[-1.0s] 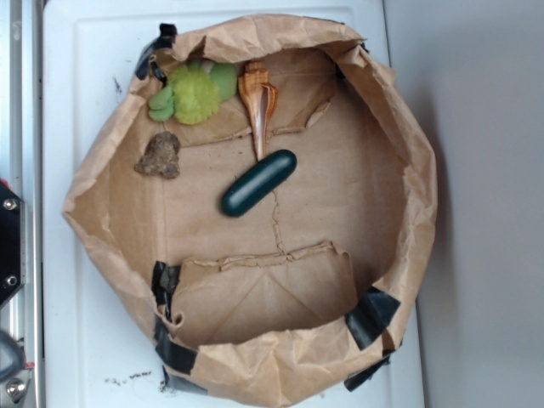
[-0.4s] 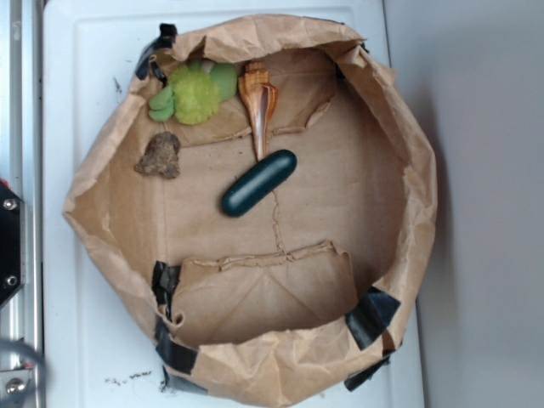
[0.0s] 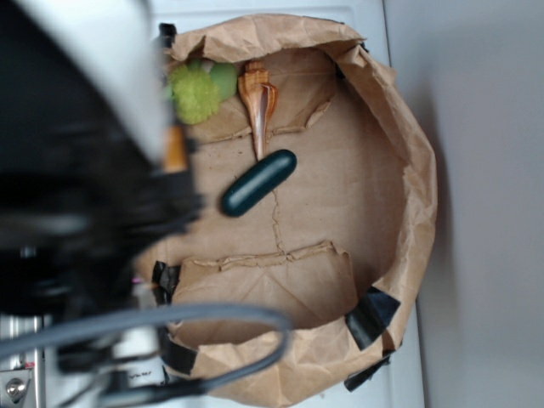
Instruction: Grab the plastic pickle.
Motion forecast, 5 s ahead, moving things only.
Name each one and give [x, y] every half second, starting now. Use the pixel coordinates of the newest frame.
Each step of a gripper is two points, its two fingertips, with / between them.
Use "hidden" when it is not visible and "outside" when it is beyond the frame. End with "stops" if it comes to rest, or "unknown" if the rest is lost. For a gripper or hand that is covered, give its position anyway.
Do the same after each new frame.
black robot gripper: [110, 327]/[115, 183] [212, 295]/[210, 159] [277, 270]/[270, 142] [287, 255]/[277, 136] [292, 243]/[276, 131] [290, 234]/[264, 130] [290, 221]/[253, 127] [279, 219]/[241, 134] [281, 221]/[244, 145] [270, 196]/[250, 157] [265, 198]/[251, 160]

